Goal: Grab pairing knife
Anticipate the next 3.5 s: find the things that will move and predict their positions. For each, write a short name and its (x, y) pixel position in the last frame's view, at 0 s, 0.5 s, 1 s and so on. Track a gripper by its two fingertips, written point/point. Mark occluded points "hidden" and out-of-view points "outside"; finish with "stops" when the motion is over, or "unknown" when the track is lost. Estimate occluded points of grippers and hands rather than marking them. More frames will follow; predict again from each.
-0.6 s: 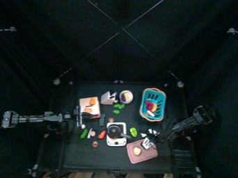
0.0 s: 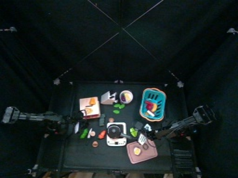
pale pink round toy food: (93, 133) (93, 133) (93, 133) (93, 133) (93, 133) (93, 134) (95, 134) (97, 136)
left gripper: (89, 120)/(87, 124) (87, 123)/(87, 127) (85, 126)/(87, 130) (85, 130)/(88, 133) (87, 134)/(90, 137) (88, 136)/(91, 140) stops

